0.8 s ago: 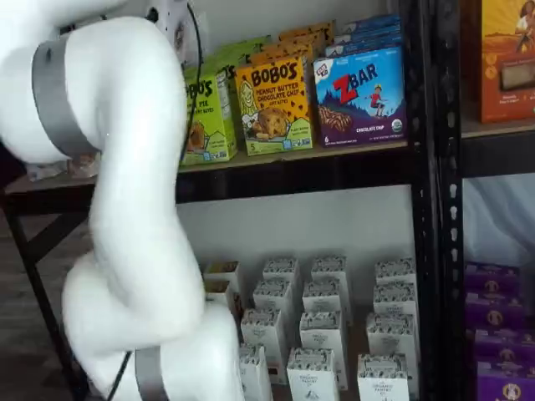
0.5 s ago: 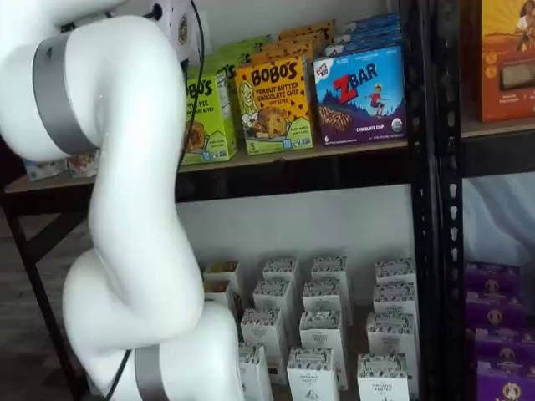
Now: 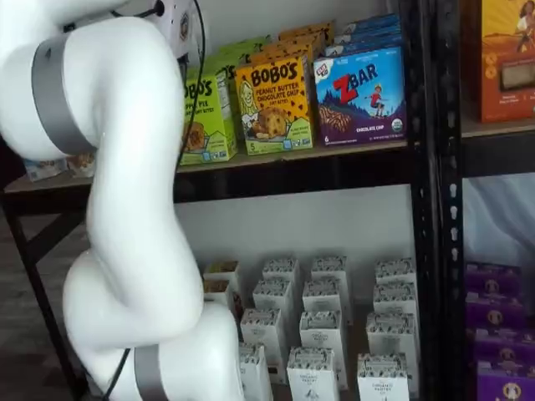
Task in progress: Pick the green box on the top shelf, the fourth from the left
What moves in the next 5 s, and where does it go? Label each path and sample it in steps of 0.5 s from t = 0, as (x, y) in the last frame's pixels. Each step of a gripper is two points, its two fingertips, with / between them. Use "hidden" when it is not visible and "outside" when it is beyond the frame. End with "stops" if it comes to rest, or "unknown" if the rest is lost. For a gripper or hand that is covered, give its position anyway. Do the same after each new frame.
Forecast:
robot gripper: (165, 90)/(184, 84) (162, 89)/(181, 82) (168, 84)/(187, 79) (176, 83)/(195, 77) (182, 84)/(199, 78) (185, 90)/(198, 83) (187, 95)/(198, 89) (188, 94)/(197, 89) stops

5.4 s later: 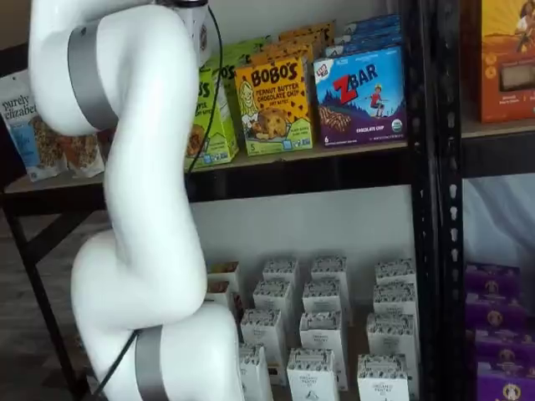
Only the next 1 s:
green Bobo's apple pie box: (200, 120) (196, 127) (193, 133)
robot gripper: (186, 92)/(193, 88) (182, 96)/(189, 92) (177, 101)/(184, 96)

